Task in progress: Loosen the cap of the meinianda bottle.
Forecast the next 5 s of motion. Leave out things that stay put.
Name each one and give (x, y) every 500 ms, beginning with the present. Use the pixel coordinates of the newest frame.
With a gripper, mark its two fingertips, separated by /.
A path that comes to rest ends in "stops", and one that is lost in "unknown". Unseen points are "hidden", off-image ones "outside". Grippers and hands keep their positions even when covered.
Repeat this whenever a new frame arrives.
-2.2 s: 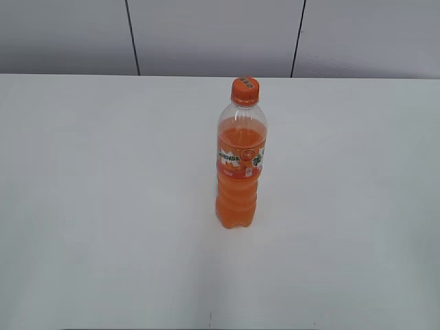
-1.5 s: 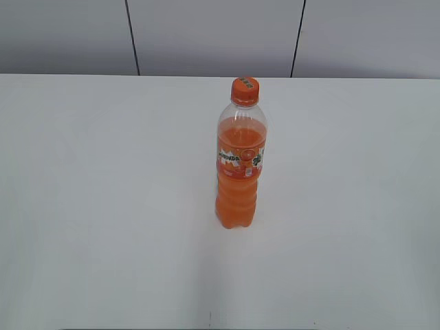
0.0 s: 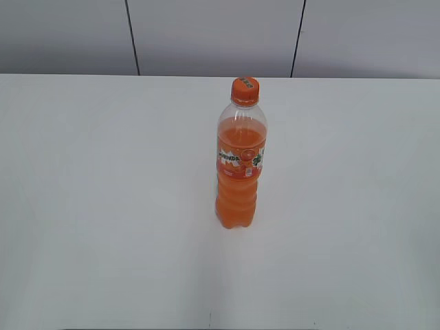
robot's left gripper: outside outside outside outside outside outside outside/(27, 67) (52, 94)/(72, 106) (104, 131)/(114, 152) (141, 142)/(149, 169) (175, 158)/(181, 186)

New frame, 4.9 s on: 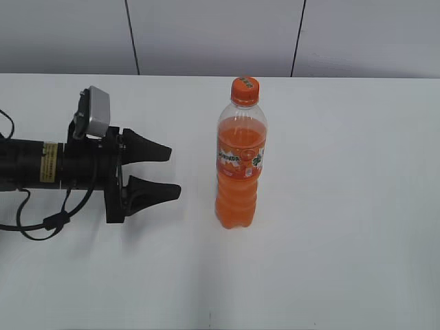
robot's left gripper: (172, 158)/(178, 186) (199, 162)/(204, 190) (225, 169)/(231, 198) (241, 166)/(249, 194) (248, 174)/(254, 194) stops
robot's right gripper: outside outside outside outside outside outside outside outside outside (371, 80)/(400, 79) (263, 46)/(292, 44)

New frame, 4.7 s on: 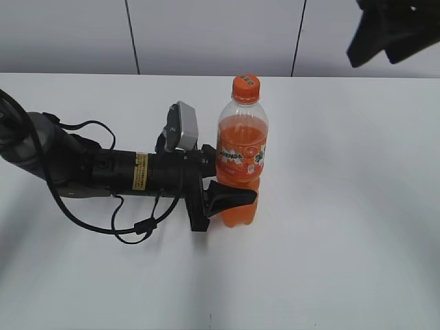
robot's right gripper: (330, 63)/(359, 62) (237, 53)/(266, 50) (227, 77)/(255, 73) (228, 92)/(255, 88) (224, 94)/(251, 91) (223, 95)/(250, 90) (225, 100)/(245, 95) (231, 102)/(244, 93) (241, 104)/(233, 87) (243, 104)/(231, 86) (241, 104)/(225, 71)

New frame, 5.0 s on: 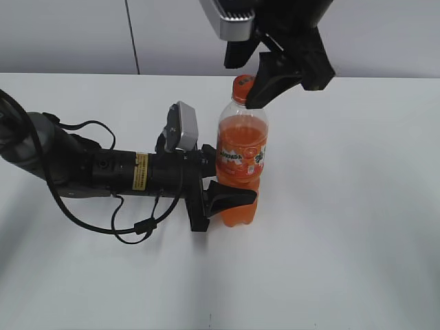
robot's right gripper: (241, 104)/(225, 71) (225, 82)/(246, 62) (224, 71)/(261, 71) (221, 88)/(256, 87) (223, 90)/(249, 89) (222, 90)/(248, 88) (225, 91)/(250, 88) (228, 95)/(247, 93) (232, 100)/(241, 88) (242, 104)/(232, 86) (241, 105)/(231, 84)

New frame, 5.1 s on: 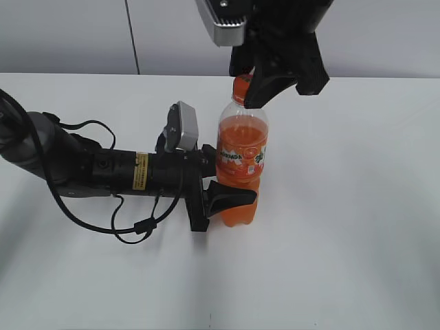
robot's right gripper: (240, 108)/(228, 82) (240, 85)/(238, 54) (225, 61)/(257, 58) (221, 74)/(255, 75) (220, 92)/(252, 91) (225, 93)/(245, 92) (229, 98)/(242, 89) (239, 103)/(232, 85) (240, 103)/(230, 85) (238, 102)/(224, 71) (234, 61)/(248, 37)

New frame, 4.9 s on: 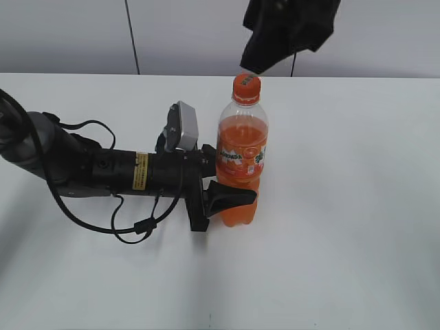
robot's right gripper: (239, 68)/(242, 37) (229, 52)/(264, 53) (221, 89)/(254, 88) (225, 95)/(248, 94) (230, 100)/(241, 90) (240, 103)/(232, 85) (242, 105)/(231, 83) (247, 88)/(238, 55) (234, 58)/(261, 46) (225, 67)/(260, 69) (219, 95)/(253, 95)

